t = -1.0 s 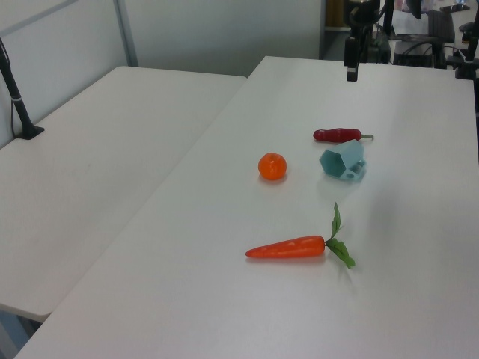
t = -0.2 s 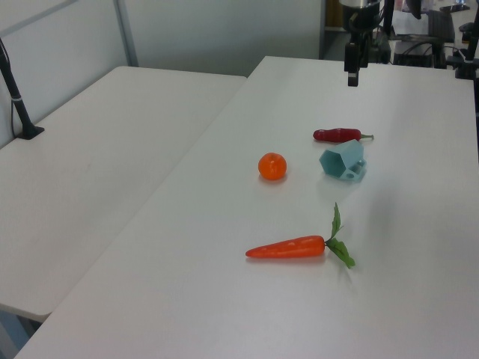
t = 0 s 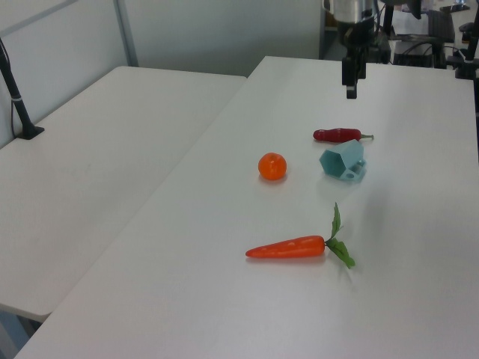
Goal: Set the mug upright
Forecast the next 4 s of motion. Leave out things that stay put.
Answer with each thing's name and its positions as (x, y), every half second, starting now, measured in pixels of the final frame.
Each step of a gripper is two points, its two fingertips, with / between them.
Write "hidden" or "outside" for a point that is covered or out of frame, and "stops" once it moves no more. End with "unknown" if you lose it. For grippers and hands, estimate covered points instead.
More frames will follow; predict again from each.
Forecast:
teal hexagonal mug: (344, 160) (344, 160) (344, 160) (347, 160) (357, 150) (353, 146) (336, 164) (334, 177) (335, 179)
gripper: (364, 81)/(356, 99) (348, 115)/(340, 142) (347, 142)/(339, 172) (356, 137)/(352, 161) (364, 141)/(364, 144) (354, 136)/(353, 139) (330, 158)/(330, 160) (336, 162)/(339, 167) (333, 117)/(333, 136)

